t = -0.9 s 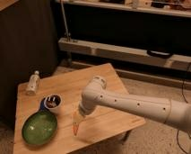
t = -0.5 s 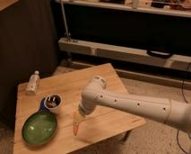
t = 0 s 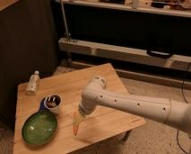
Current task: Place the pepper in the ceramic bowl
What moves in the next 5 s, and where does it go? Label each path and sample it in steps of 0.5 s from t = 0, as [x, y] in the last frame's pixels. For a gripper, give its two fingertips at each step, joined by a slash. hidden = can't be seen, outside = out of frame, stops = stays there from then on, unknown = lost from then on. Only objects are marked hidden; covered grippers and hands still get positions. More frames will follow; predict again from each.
robot's right gripper: [89, 108]/[76, 125] [89, 108]/[76, 125] [89, 108]/[76, 125] [94, 107]/[75, 117] [95, 108]/[74, 113] [91, 111]/[71, 118] [92, 112]/[71, 116] [89, 112]/[68, 116] [90, 105]/[69, 109] [89, 102]/[70, 106] [89, 108]/[69, 113]

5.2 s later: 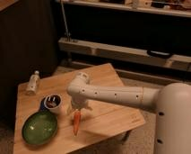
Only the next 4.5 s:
orange pepper: [77, 122] [77, 122] [77, 122] [76, 123] [77, 123] [78, 118] [62, 116] [53, 119] [50, 122] [48, 123]
robot's right gripper: [88, 110]/[68, 115] [86, 113]/[66, 119] [84, 115]/[64, 121] [79, 116]/[70, 119] [76, 117]/[75, 117] [74, 111]/[73, 111] [57, 110]/[55, 111] [46, 115]/[45, 116] [44, 119]/[43, 120] [45, 117]/[37, 124]

